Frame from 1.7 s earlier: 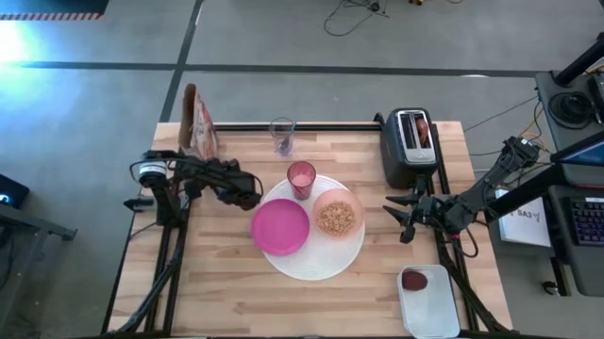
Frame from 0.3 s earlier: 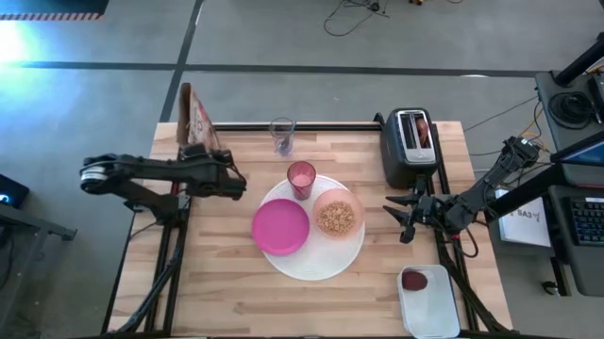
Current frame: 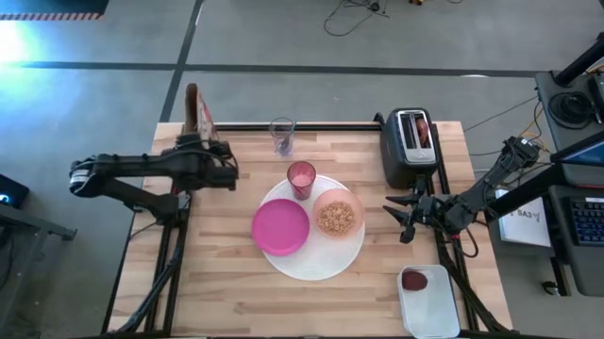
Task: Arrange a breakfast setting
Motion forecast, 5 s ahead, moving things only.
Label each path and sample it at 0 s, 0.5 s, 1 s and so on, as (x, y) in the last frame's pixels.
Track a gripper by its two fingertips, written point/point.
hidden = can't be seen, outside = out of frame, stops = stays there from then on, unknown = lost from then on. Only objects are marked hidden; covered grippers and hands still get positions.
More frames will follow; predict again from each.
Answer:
robot's left gripper: (192, 141)/(210, 138) (192, 126)/(210, 125) (205, 120)/(224, 123) (242, 161)/(259, 171) (253, 176)/(269, 188) (270, 181)/(284, 193) (287, 170)/(299, 183) (285, 159)/(293, 174) (259, 156)/(266, 171) (248, 154)/(256, 169) (249, 154)/(256, 169)

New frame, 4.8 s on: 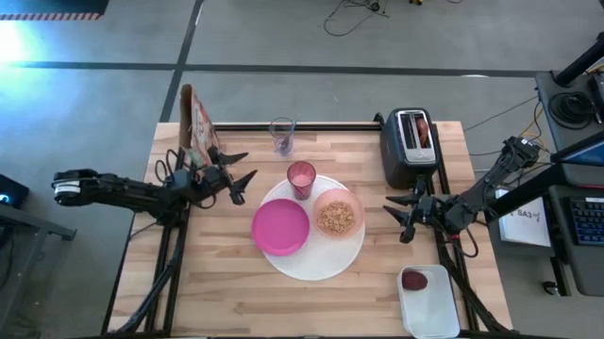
robot's right gripper: (385, 207)/(387, 200) (385, 205)/(387, 198) (386, 193)/(389, 187) (388, 166)/(393, 162) (406, 154)/(413, 150) (416, 145)/(425, 144) (416, 142)/(427, 141) (414, 138)/(426, 137) (416, 131)/(428, 130) (418, 122)/(430, 121) (418, 130)/(429, 129)

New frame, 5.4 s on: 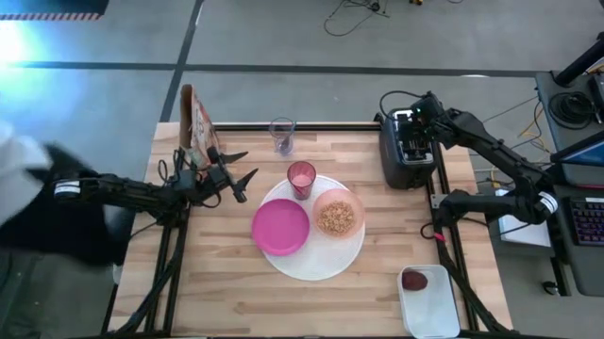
bagel half: (422, 132) (422, 132) (422, 132) (422, 132) (422, 132) (422, 131) (424, 113) (393, 115) (352, 151) (320, 185) (307, 205)
robot's right gripper: (415, 127)/(424, 127) (417, 124)/(426, 123) (416, 123)/(424, 123) (415, 127)/(422, 127) (417, 128)/(419, 127) (418, 126)/(419, 126) (426, 106)/(427, 106) (404, 102)/(405, 102) (358, 140)/(358, 139) (330, 178)/(330, 178) (316, 197)/(316, 196)

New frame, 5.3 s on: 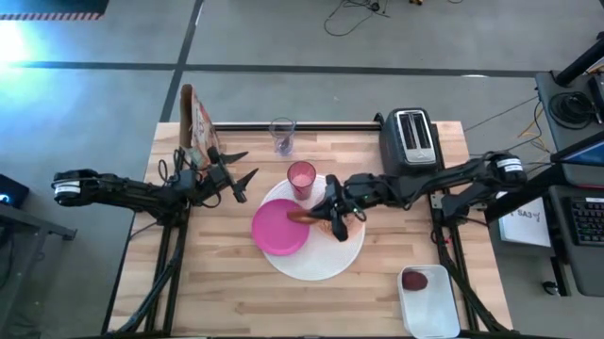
bagel half: (303, 217) (296, 222) (293, 226) (293, 231) (275, 235) stops
robot's left gripper: (249, 153)/(258, 168) (249, 153)/(257, 168) (249, 154)/(258, 168) (249, 154)/(258, 168) (249, 154)/(258, 168) (249, 154)/(258, 168) (250, 150)/(259, 164) (263, 149)/(271, 165) (274, 180)/(272, 198) (273, 193)/(268, 211) (273, 194)/(268, 211)
robot's right gripper: (311, 211)/(311, 209) (303, 218)/(302, 217) (301, 223)/(301, 222) (300, 223)/(300, 221) (300, 222)/(299, 221) (300, 212)/(300, 204) (308, 174)/(310, 167) (318, 154)/(323, 149) (329, 169)/(332, 165) (334, 195)/(336, 192) (342, 236)/(345, 234)

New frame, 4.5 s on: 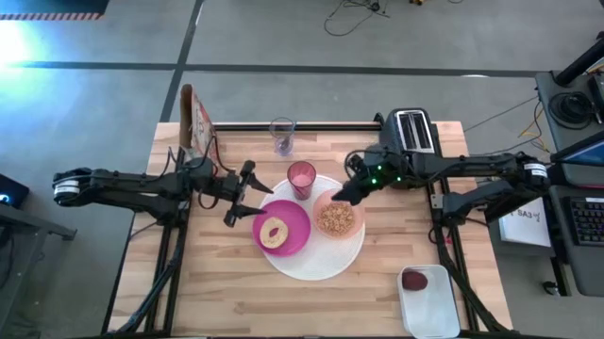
robot's left gripper: (273, 193)/(268, 211) (273, 194)/(268, 211) (274, 189)/(270, 206) (274, 184)/(271, 202) (274, 178)/(273, 195) stops
robot's right gripper: (334, 195)/(336, 192) (342, 236)/(345, 234) (376, 278)/(382, 275) (404, 293)/(412, 288) (415, 286)/(422, 276) (413, 288)/(418, 275) (408, 292)/(412, 279) (408, 292)/(411, 278) (406, 293)/(407, 279) stops

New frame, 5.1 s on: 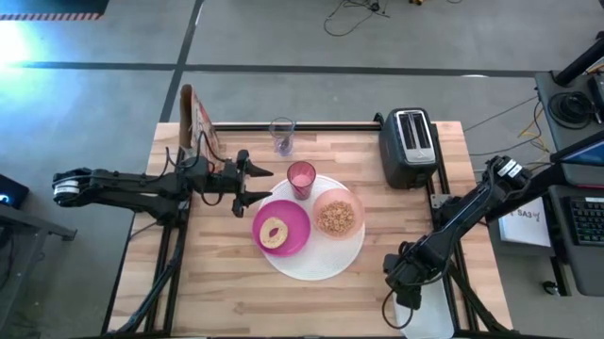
dark red fruit: hidden hidden hidden hidden hidden (396, 274) (369, 213) (365, 174) (353, 169) (338, 173) (331, 171)
robot's right gripper: (404, 290)/(405, 282) (404, 299)/(407, 283) (402, 297)/(403, 280) (403, 297)/(403, 284) (410, 302)/(410, 289) (403, 290)/(401, 277) (370, 213)/(377, 201) (365, 172)/(376, 165) (347, 166)/(355, 157) (339, 174)/(342, 163) (332, 170)/(336, 160)

